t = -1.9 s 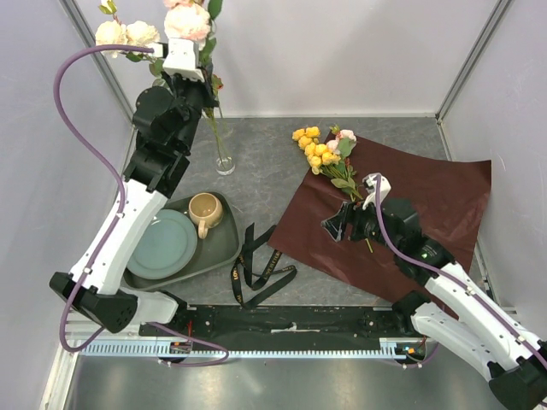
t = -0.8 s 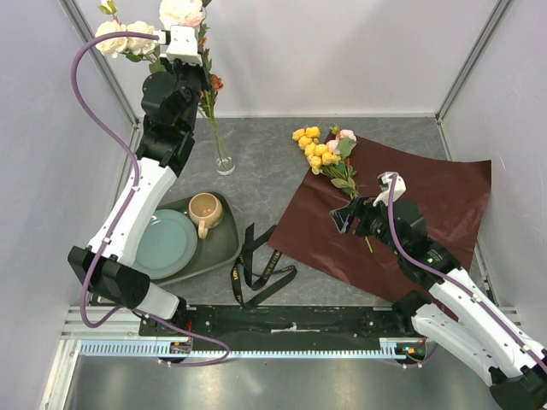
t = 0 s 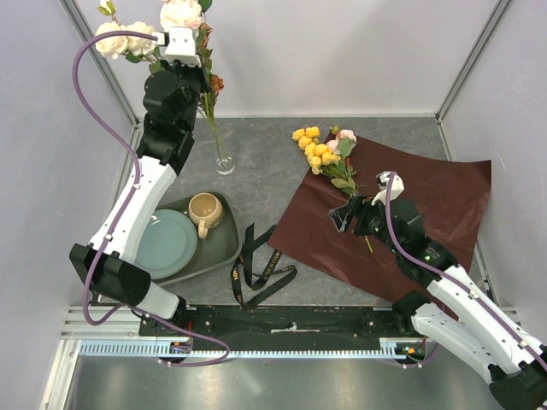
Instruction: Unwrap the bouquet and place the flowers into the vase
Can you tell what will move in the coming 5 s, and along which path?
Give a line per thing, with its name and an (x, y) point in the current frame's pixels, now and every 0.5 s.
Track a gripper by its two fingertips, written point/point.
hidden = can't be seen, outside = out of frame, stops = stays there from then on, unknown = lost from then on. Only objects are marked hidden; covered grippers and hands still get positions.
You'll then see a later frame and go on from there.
large pink peony stem: (192, 45) (191, 45) (192, 51) (192, 61) (196, 77) (198, 85) (198, 90) stops
robot's left gripper: (198, 55)/(199, 55) (198, 56)/(199, 56) (198, 65)/(198, 65) (200, 79)/(200, 79) (203, 95)/(203, 95) (205, 103)/(205, 103) (205, 108)/(206, 108) (189, 114)/(213, 108) (194, 141)/(221, 136) (240, 193)/(256, 195) (257, 208)/(270, 213)
robot's right gripper: (330, 212)/(352, 211) (330, 211)/(351, 211) (330, 212)/(351, 212) (330, 214)/(351, 214) (329, 215)/(351, 216) (329, 216)/(351, 216) (329, 217)/(350, 217) (329, 218)/(350, 218) (328, 218)/(352, 218) (365, 207)/(387, 208) (367, 203)/(381, 203)

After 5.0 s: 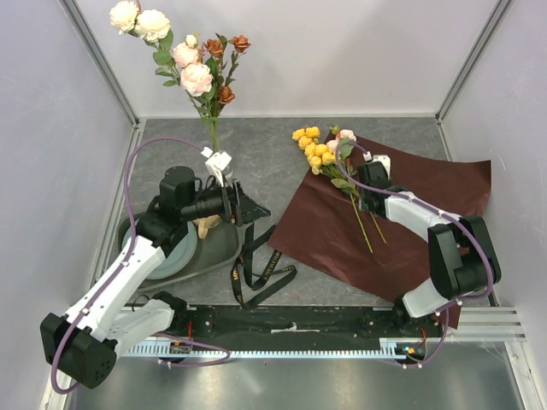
yellow flower stem: (327, 169) (327, 169) (339, 160) (339, 162) (332, 172) (325, 182) (324, 185) (323, 189) (317, 177) (309, 161) (297, 158)
small pale pink rose stem: (352, 169) (352, 169) (365, 170) (371, 170) stops
robot's left gripper: (256, 206)/(269, 211) (256, 210)/(270, 216) (256, 208)/(270, 215) (261, 205)/(275, 209) (281, 210)/(289, 204) (293, 216)/(302, 210) (293, 220)/(305, 214) (288, 222)/(300, 218) (290, 216)/(305, 211) (307, 199)/(313, 198) (289, 186)/(294, 188)
robot's right gripper: (369, 204)/(382, 204) (362, 204)/(371, 203) (367, 200)/(367, 200) (368, 183)/(368, 183) (338, 195)/(338, 195) (344, 226)/(344, 226) (331, 227)/(338, 226) (331, 222)/(333, 222) (342, 197)/(342, 197) (325, 204)/(325, 204) (312, 212)/(312, 212)

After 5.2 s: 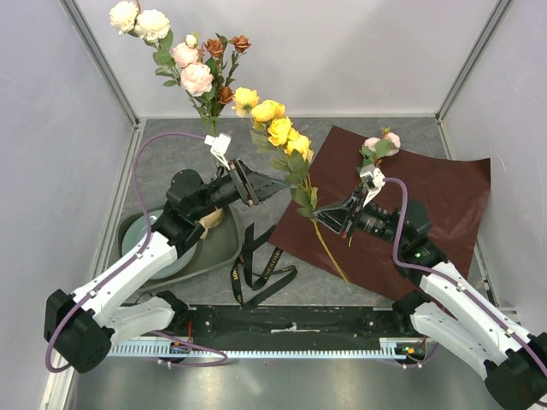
yellow flower stem: (292, 160) (289, 163) (289, 166) (271, 152) (237, 114) (195, 67) (180, 54) (176, 50) (182, 53) (187, 56) (191, 57)
robot's left gripper: (282, 181)/(288, 181) (282, 171)/(286, 168) (286, 168)/(288, 167) (277, 161)/(277, 161) (204, 95)/(204, 95) (192, 68)/(192, 68) (173, 50)/(173, 50) (172, 48)/(172, 48) (179, 55)/(179, 55) (183, 60)/(183, 60) (191, 57)/(191, 57)
robot's right gripper: (312, 213)/(312, 213) (312, 218)/(312, 218) (312, 220)/(312, 220) (312, 212)/(329, 199) (327, 202)/(351, 198) (329, 203)/(355, 200) stops

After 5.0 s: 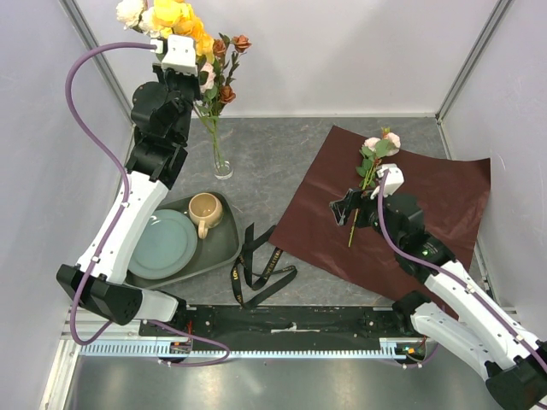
yellow flower stem: (190, 57) (199, 58) (197, 57) (201, 61) (205, 68) (207, 79) (210, 90) (212, 98) stops
robot's left gripper: (188, 58)/(188, 58) (198, 59)/(198, 59) (196, 59)/(196, 59) (199, 65)/(199, 65) (203, 74)/(203, 74) (209, 91)/(209, 91) (211, 102)/(211, 102) (209, 103)/(211, 104) (191, 116)/(224, 119) (189, 156)/(218, 162) (242, 210)/(257, 214)
robot's right gripper: (332, 203)/(358, 200) (331, 204)/(357, 200) (330, 204)/(356, 201) (329, 204)/(355, 201) (329, 205)/(355, 202) (328, 206)/(354, 202) (328, 206)/(353, 203) (326, 208)/(352, 204) (325, 210)/(350, 208) (349, 199)/(376, 206) (356, 197)/(373, 202)

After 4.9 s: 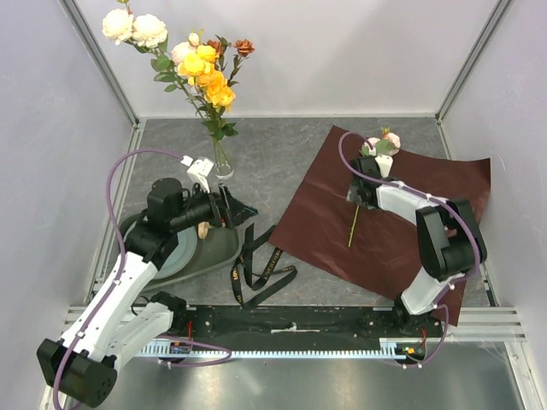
small pale pink rose stem: (371, 170) (374, 162) (371, 148) (322, 137) (308, 139) (300, 142) (286, 142) (264, 138) (164, 101) (147, 70) (134, 51)
robot's left gripper: (239, 206)/(256, 210) (239, 213)/(255, 218) (239, 211)/(256, 215) (268, 203)/(277, 203) (296, 185)/(304, 185) (302, 162)/(309, 161) (305, 157)/(307, 157) (287, 164)/(287, 164) (178, 119)/(178, 119) (158, 87)/(159, 87) (146, 60)/(146, 60)
robot's right gripper: (357, 198)/(378, 204) (359, 196)/(364, 197) (368, 177)/(368, 177) (320, 187)/(320, 187) (315, 198)/(315, 198) (313, 204)/(313, 204) (313, 207)/(313, 207) (319, 203)/(341, 193) (327, 194)/(353, 190) (334, 193)/(360, 190) (334, 193)/(361, 190)

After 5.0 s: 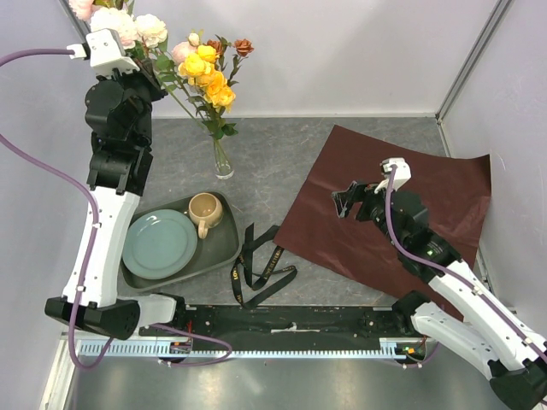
yellow flower stem: (212, 99) (212, 99) (212, 99) (212, 99) (212, 100) (211, 102) (211, 101) (210, 104) (214, 107) (216, 110) (215, 112)
small pale pink rose stem: (133, 51) (136, 50) (141, 51) (147, 53) (155, 54) (164, 55) (167, 53) (173, 62) (184, 77) (192, 90) (193, 93)
robot's left gripper: (146, 61)/(146, 61) (149, 56)/(149, 56) (155, 56)/(155, 56) (159, 60)/(159, 60) (166, 69)/(166, 69) (175, 64)/(175, 64) (178, 62)/(178, 62) (179, 64)/(179, 64) (193, 89)/(193, 89) (198, 107)/(198, 107) (199, 110)/(200, 110)

